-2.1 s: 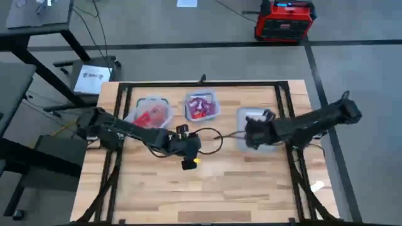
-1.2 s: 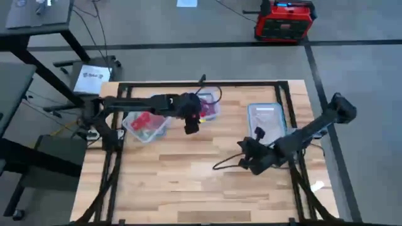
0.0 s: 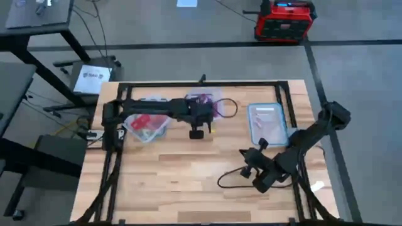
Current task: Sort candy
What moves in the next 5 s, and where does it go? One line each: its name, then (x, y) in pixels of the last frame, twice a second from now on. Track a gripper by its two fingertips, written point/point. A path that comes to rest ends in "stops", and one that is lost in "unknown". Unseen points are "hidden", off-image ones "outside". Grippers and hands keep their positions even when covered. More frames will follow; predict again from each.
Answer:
clear container of purple and red candy: (205, 104) (202, 144) (195, 155) (195, 160) stops
small clear lid with blue rim: (200, 107) (200, 107) (200, 107) (200, 107) (200, 107) (200, 107) (203, 106) (205, 105) (206, 107) (208, 111) (210, 105)
robot's left gripper: (202, 119)/(202, 119) (199, 160)/(199, 160) (192, 172)/(192, 172) (186, 176)/(186, 183) (182, 148)/(182, 155) (194, 112)/(196, 118) (192, 103)/(193, 108) (196, 106)/(197, 111) (196, 107)/(197, 112) (198, 97)/(200, 103) (190, 96)/(192, 103)
robot's right gripper: (239, 150)/(239, 150) (247, 148)/(247, 148) (244, 149)/(244, 149) (236, 148)/(240, 142) (219, 132)/(224, 124) (221, 112)/(226, 109) (218, 107)/(224, 106) (217, 108)/(223, 107) (220, 108)/(221, 108) (221, 103)/(221, 103) (222, 108)/(222, 108)

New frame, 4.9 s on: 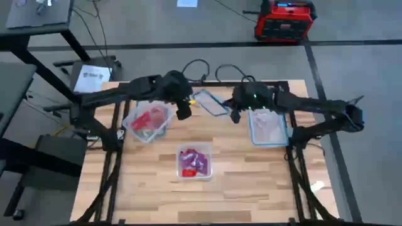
small clear lid with blue rim: (210, 103) (209, 113) (207, 122) (201, 123) (196, 139) (197, 155) (200, 162) (201, 162) (204, 162) (203, 162) (200, 161)
robot's left gripper: (190, 95)/(193, 101) (190, 106)/(191, 113) (192, 115)/(193, 120) (185, 121)/(185, 121) (179, 140)/(179, 141) (184, 153)/(184, 154) (185, 165)/(185, 166) (185, 164)/(185, 165) (189, 163)/(190, 164) (179, 163)/(179, 167) (160, 158)/(161, 163)
robot's right gripper: (223, 104)/(223, 104) (221, 118)/(221, 118) (221, 118)/(221, 118) (221, 127)/(221, 125) (237, 148)/(236, 146) (236, 160)/(236, 157) (231, 165)/(231, 163) (226, 158)/(226, 152) (225, 158)/(224, 154) (224, 152)/(224, 152) (215, 146)/(215, 146)

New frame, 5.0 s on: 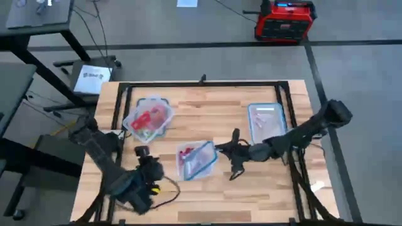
clear container of purple and red candy: (194, 161) (195, 161) (200, 170) (203, 173) (201, 171) (200, 170) stops
small clear lid with blue rim: (200, 161) (190, 154) (190, 164) (194, 168) (196, 170) (198, 171) (199, 171) (199, 166) (197, 169) stops
robot's left gripper: (160, 158)/(161, 163) (157, 161)/(159, 166) (157, 162)/(159, 167) (166, 165)/(168, 170) (167, 164)/(169, 170) (176, 167)/(178, 172) (180, 167)/(182, 172) (180, 167)/(182, 173) (180, 167)/(182, 173) (178, 172)/(180, 177) (164, 161)/(168, 165)
robot's right gripper: (215, 146)/(215, 146) (206, 144)/(206, 144) (208, 155)/(208, 155) (212, 157)/(212, 157) (217, 158)/(217, 158) (214, 160)/(214, 160) (214, 156)/(214, 154) (212, 152)/(212, 148) (215, 150)/(214, 142) (225, 156)/(225, 147) (232, 179)/(232, 170)

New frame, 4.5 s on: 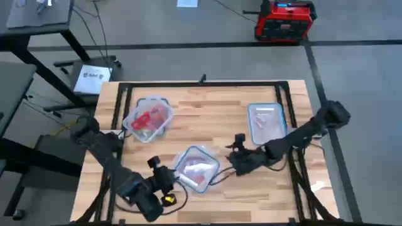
clear container of purple and red candy: (197, 169) (197, 169) (197, 169) (197, 169) (197, 169) (197, 168) (196, 165) (196, 161) (195, 158) stops
small clear lid with blue rim: (197, 169) (197, 169) (197, 169) (197, 169) (197, 169) (197, 168) (196, 165) (195, 160) (195, 156) stops
robot's left gripper: (178, 172)/(180, 177) (164, 161)/(168, 165) (166, 173)/(169, 177) (190, 203)/(191, 208) (200, 202)/(201, 207) (198, 197)/(199, 202) (192, 190)/(194, 195) (182, 177)/(184, 181) (178, 172)/(180, 177) (178, 170)/(179, 175) (188, 162)/(189, 167)
robot's right gripper: (225, 156)/(225, 147) (232, 179)/(232, 170) (226, 186)/(226, 176) (227, 183)/(227, 174) (227, 185)/(227, 175) (224, 186)/(224, 177) (224, 186)/(224, 177) (224, 186)/(224, 176) (224, 186)/(224, 177) (224, 184)/(224, 175) (226, 173)/(227, 163)

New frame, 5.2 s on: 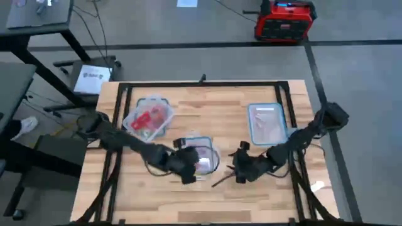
robot's left gripper: (195, 156)/(196, 161) (202, 158)/(202, 163) (197, 159)/(198, 163) (167, 159)/(168, 164) (168, 180)/(169, 184) (178, 174)/(179, 177) (180, 173)/(182, 177) (182, 174)/(183, 178) (181, 174)/(182, 178) (181, 174)/(182, 178) (180, 178)/(181, 182)
robot's right gripper: (227, 165)/(228, 156) (225, 162)/(226, 153) (224, 163)/(225, 154) (222, 163)/(223, 154) (220, 162)/(221, 152) (218, 165)/(219, 155) (214, 161)/(216, 152) (214, 163)/(215, 153) (211, 164)/(211, 155) (209, 164)/(209, 154) (212, 166)/(211, 157)

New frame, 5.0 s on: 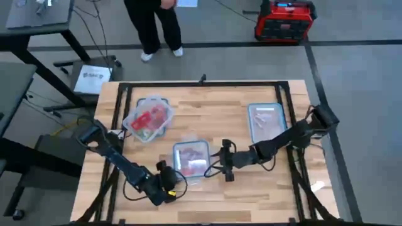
clear container of purple and red candy: (192, 160) (192, 161) (192, 161) (194, 162) (194, 163) (197, 166) (200, 167) (204, 167) (207, 168) stops
small clear lid with blue rim: (192, 159) (192, 159) (192, 159) (194, 161) (194, 162) (197, 165) (200, 166) (204, 166) (207, 166) stops
robot's left gripper: (180, 178)/(181, 182) (178, 170)/(179, 174) (188, 154)/(190, 158) (191, 158)/(192, 162) (184, 143)/(186, 147) (182, 149)/(184, 153) (190, 161)/(192, 165) (189, 159)/(189, 163) (188, 157)/(189, 161) (187, 158)/(187, 162) (192, 163)/(193, 167)
robot's right gripper: (212, 166)/(211, 157) (211, 160)/(211, 150) (195, 160)/(196, 151) (196, 162)/(196, 153) (202, 177)/(201, 168) (206, 173)/(205, 164) (212, 165)/(212, 155) (197, 166)/(199, 157) (195, 165)/(195, 164) stops

